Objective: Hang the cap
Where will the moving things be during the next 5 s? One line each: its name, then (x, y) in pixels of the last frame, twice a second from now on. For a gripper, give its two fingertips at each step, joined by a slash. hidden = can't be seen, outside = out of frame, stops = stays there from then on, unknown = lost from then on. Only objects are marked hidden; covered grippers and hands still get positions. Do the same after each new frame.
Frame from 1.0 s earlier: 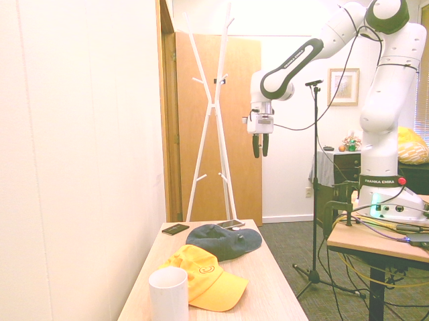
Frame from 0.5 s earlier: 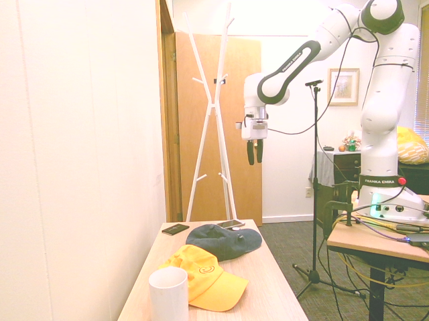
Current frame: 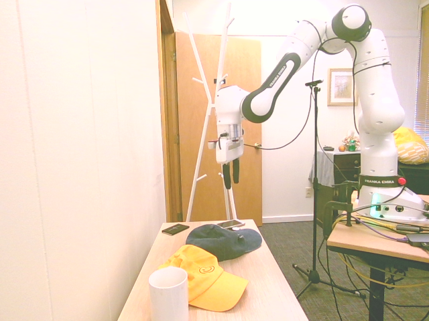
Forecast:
dark blue baseball cap: (223, 242) (223, 242) (223, 242) (223, 242) (223, 242) (224, 239) (215, 217) (217, 160) (224, 129) (231, 98) (237, 67)
robot gripper: (228, 189)/(236, 183) (207, 215)/(216, 207) (206, 231)/(214, 219) (208, 233)/(217, 223) (211, 231)/(216, 225) (212, 229)/(214, 226) (214, 199)/(216, 196) (219, 147)/(221, 144) (225, 116)/(227, 113) (232, 85)/(234, 82) (239, 54)/(241, 51)

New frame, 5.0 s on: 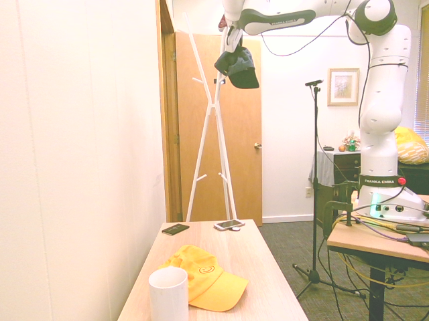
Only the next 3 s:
dark blue baseball cap: (237, 67) (235, 75) (233, 82) (231, 90) (228, 95) (225, 99) (223, 103)
robot gripper: (239, 54)/(241, 51) (236, 61)/(238, 59) (234, 68)/(236, 66) (231, 76)/(233, 74) (227, 77)/(231, 71) (223, 77)/(229, 69) (220, 78)/(228, 68)

